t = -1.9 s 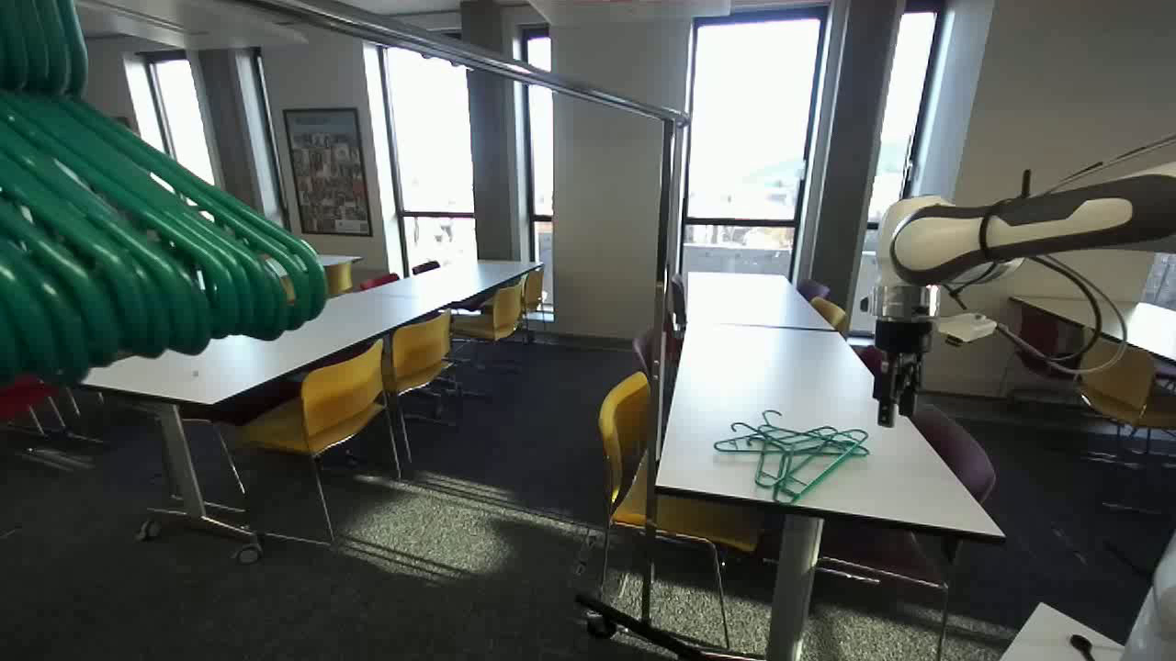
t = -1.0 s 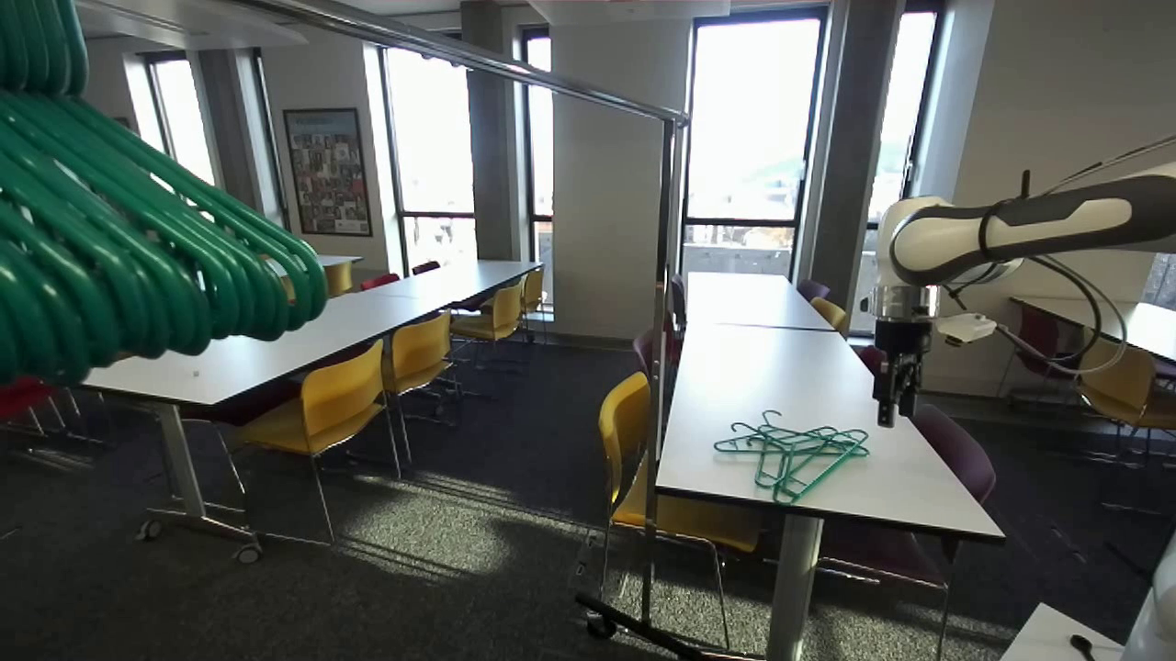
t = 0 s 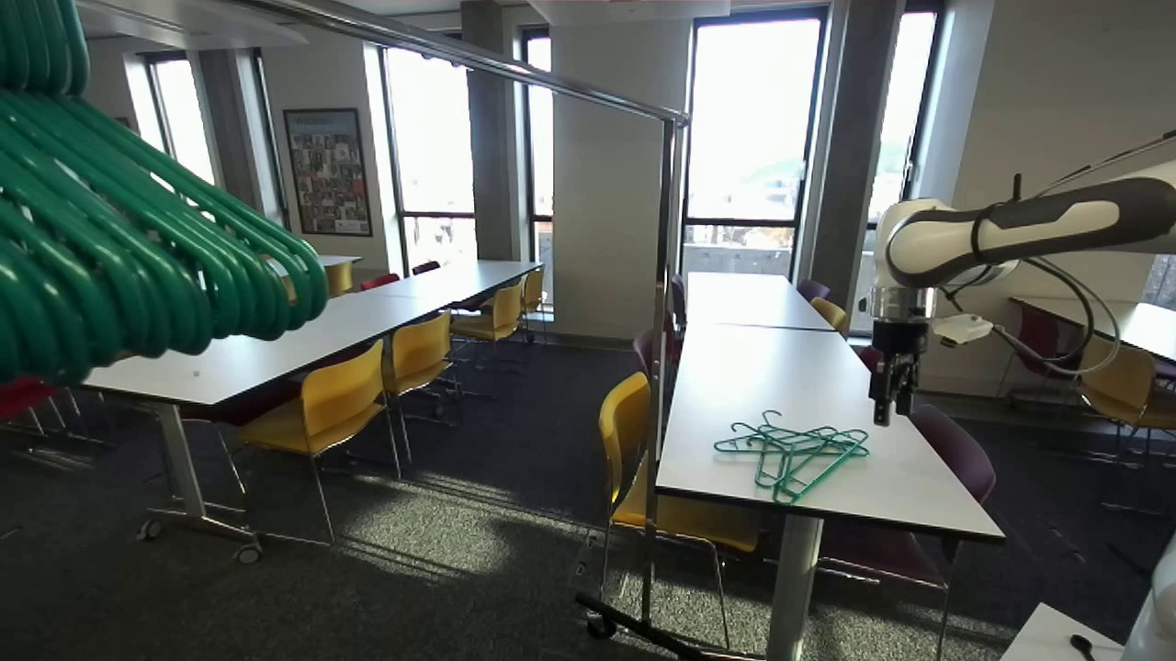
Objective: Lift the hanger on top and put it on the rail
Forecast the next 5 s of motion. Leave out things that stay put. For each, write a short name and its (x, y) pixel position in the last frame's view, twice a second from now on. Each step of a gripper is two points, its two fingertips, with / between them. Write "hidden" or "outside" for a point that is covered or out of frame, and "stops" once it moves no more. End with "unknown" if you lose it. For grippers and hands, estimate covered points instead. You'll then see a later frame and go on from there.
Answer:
gripper: (902, 414)/(882, 425) (866, 399)/(840, 407) (848, 403)/(818, 407) (846, 405)/(816, 408) (839, 409)/(803, 408) (833, 423)/(793, 414) (830, 428)/(791, 414) (829, 430)/(791, 416) (838, 453)/(801, 440) (837, 464)/(804, 450) (833, 466)/(802, 452)

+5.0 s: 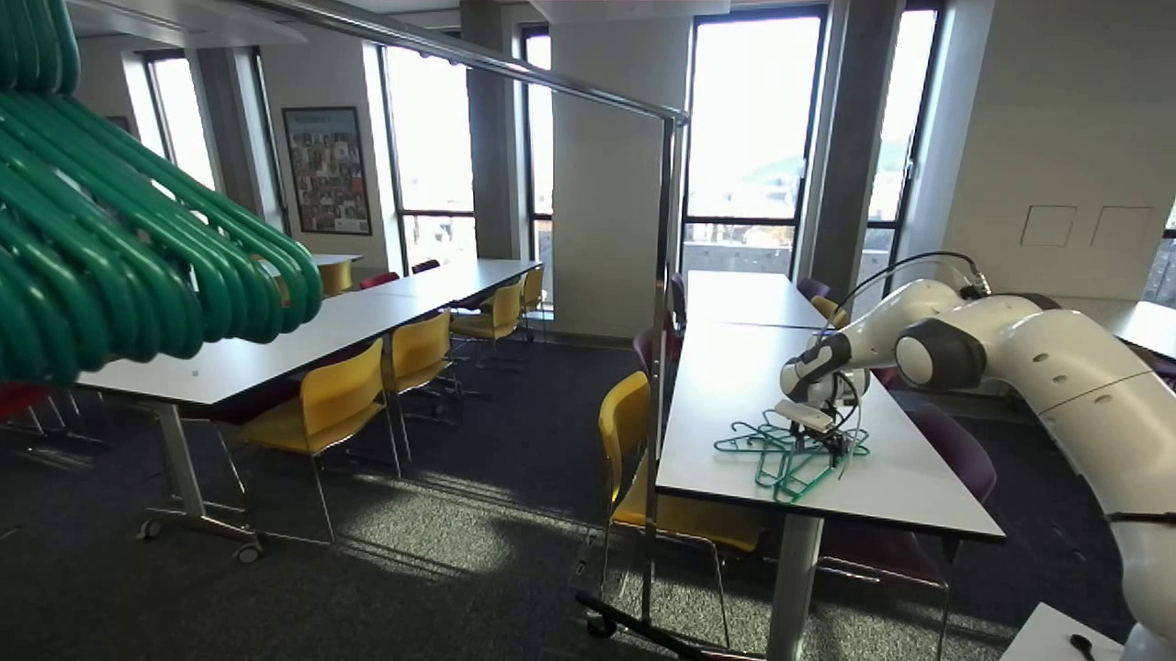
gripper: (833, 466)/(802, 452) (834, 466)/(804, 451) (837, 468)/(807, 454) (841, 473)/(811, 461) (833, 474)/(820, 469) stops

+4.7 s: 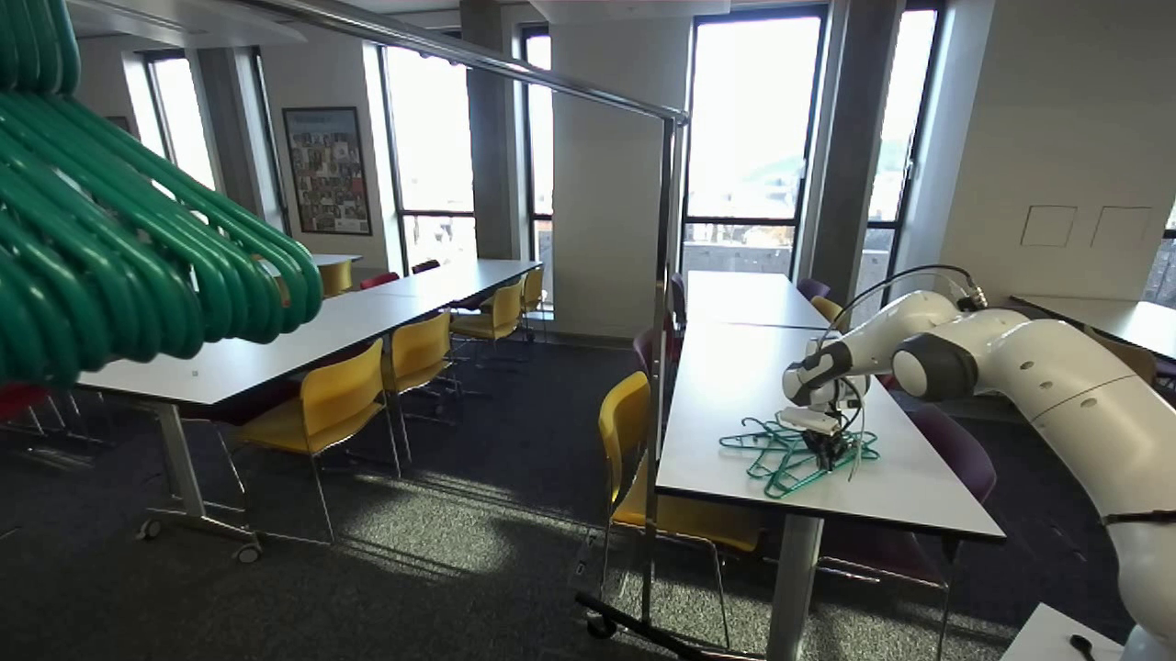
green plastic hanger: (803, 444) (800, 439) (797, 434) (794, 425) (792, 415) (799, 405) (814, 391) (803, 368) (774, 350) (753, 325) (744, 304)
gripper: (831, 470)/(823, 467) (828, 469)/(825, 468) (822, 454)/(818, 453) (810, 441)/(806, 440) (804, 425)/(800, 425) (825, 420)/(821, 420) (845, 416)/(842, 415) (833, 397)/(830, 395) (795, 385)/(792, 383) (769, 363)/(767, 360) (757, 345)/(754, 341)

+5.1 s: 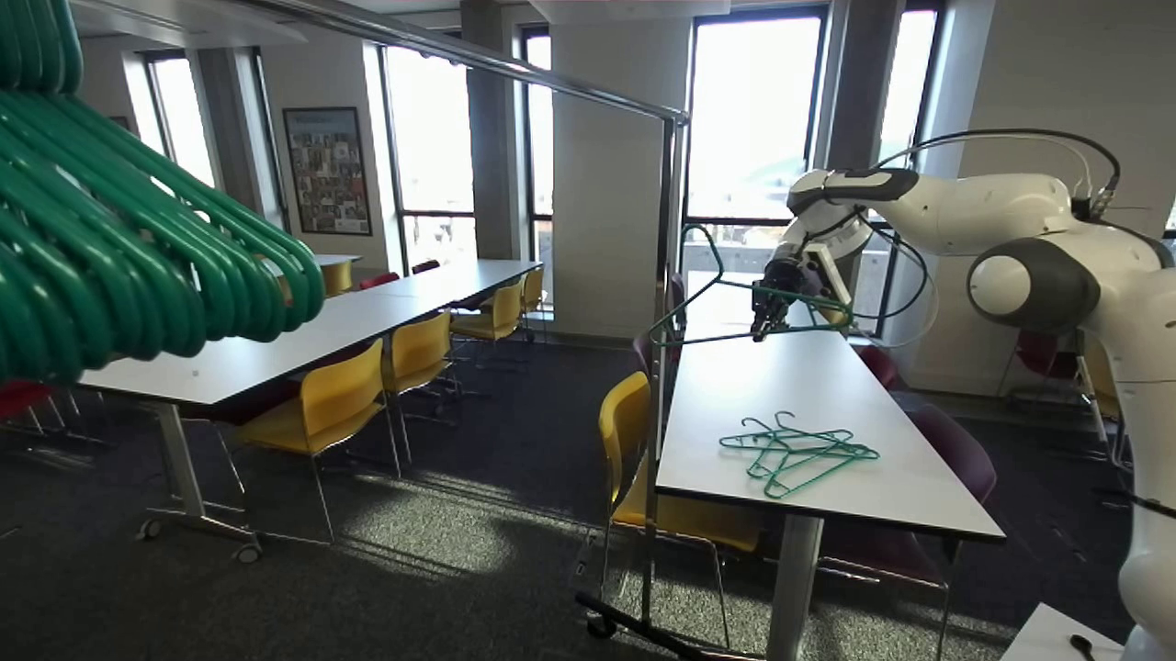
green plastic hanger: (742, 301) (752, 284) (758, 274) (756, 270) (676, 222) (623, 189) (617, 189) (613, 171) (619, 181) (628, 199) (633, 178)
gripper: (756, 343)/(754, 340) (760, 332)/(758, 328) (771, 319)/(771, 316) (770, 321)/(769, 318) (684, 270)/(683, 267) (626, 239)/(624, 236) (622, 237)/(620, 233) (625, 207)/(623, 203) (630, 221)/(629, 217) (638, 240)/(636, 237) (641, 213)/(639, 211)

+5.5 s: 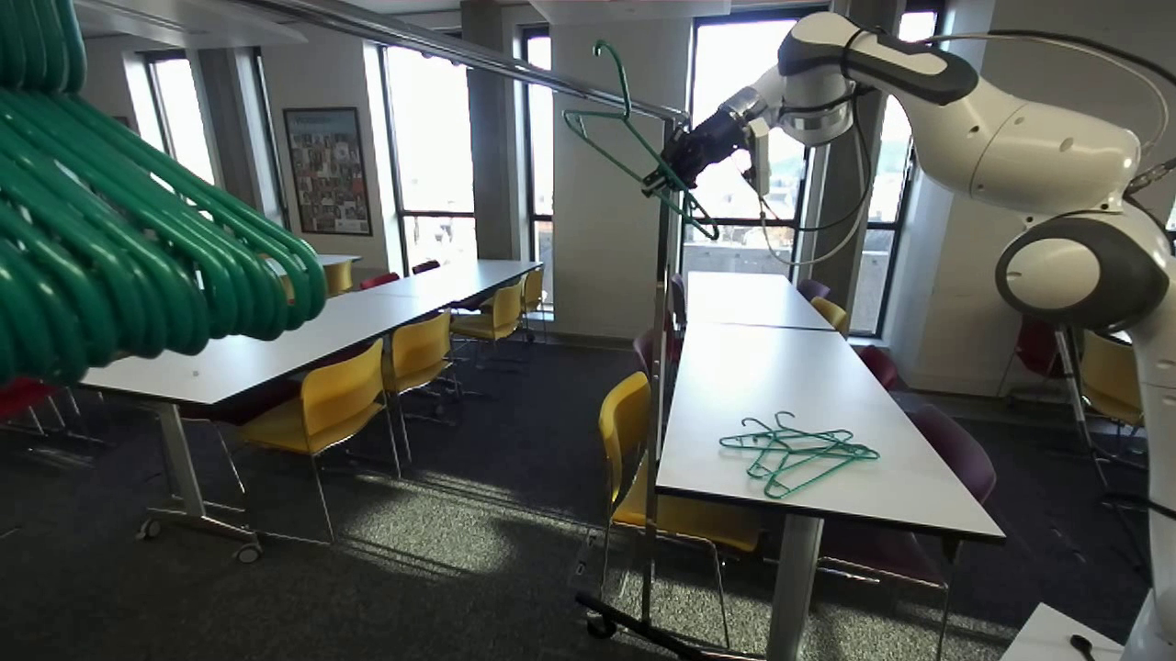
green plastic hanger: (636, 151) (646, 145) (648, 140) (649, 134) (656, 137) (651, 163) (645, 174) (649, 150) (659, 138) (671, 155) (677, 161)
gripper: (643, 196)/(642, 192) (653, 203)/(653, 199) (657, 196)/(655, 191) (660, 190)/(658, 184) (671, 179)/(668, 173) (649, 220)/(646, 215) (643, 236)/(640, 231) (651, 196)/(649, 191) (659, 195)/(657, 190) (680, 208)/(678, 204) (686, 214)/(683, 210)

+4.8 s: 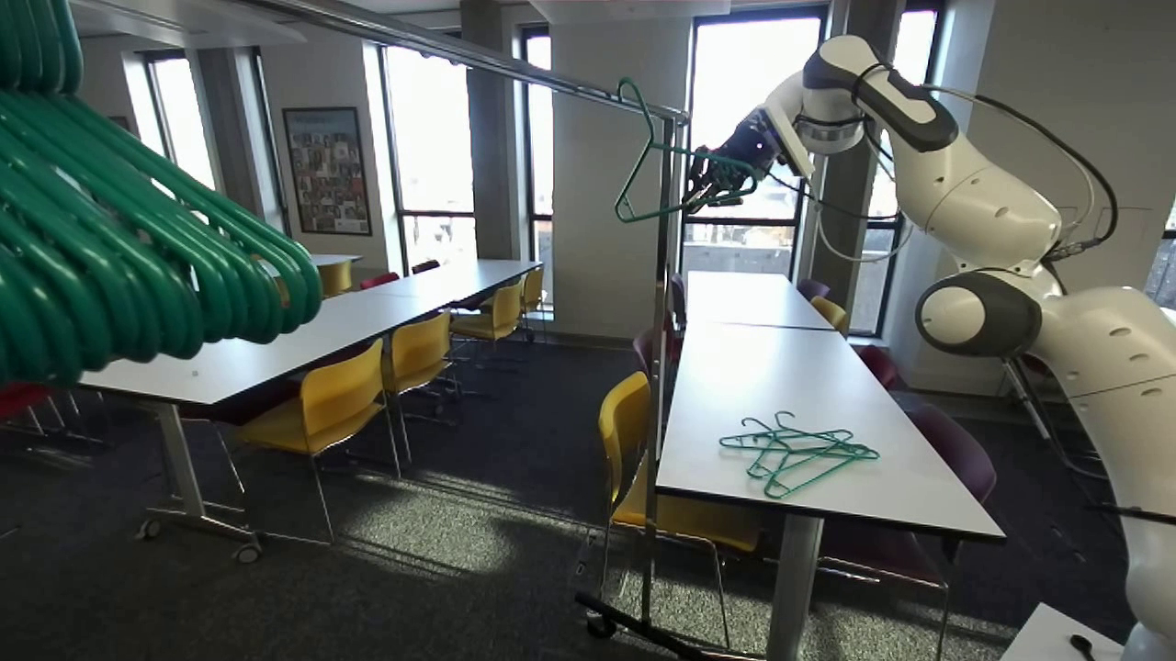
green plastic hanger: (676, 165) (677, 156) (657, 151) (650, 141) (651, 142) (651, 142) (647, 129) (645, 132) (643, 140) (641, 147) (637, 155)
gripper: (685, 215)/(682, 211) (685, 212)/(683, 208) (662, 208)/(659, 204) (656, 202)/(653, 198) (657, 203)/(654, 199) (659, 207)/(657, 202) (656, 188)/(653, 183) stops

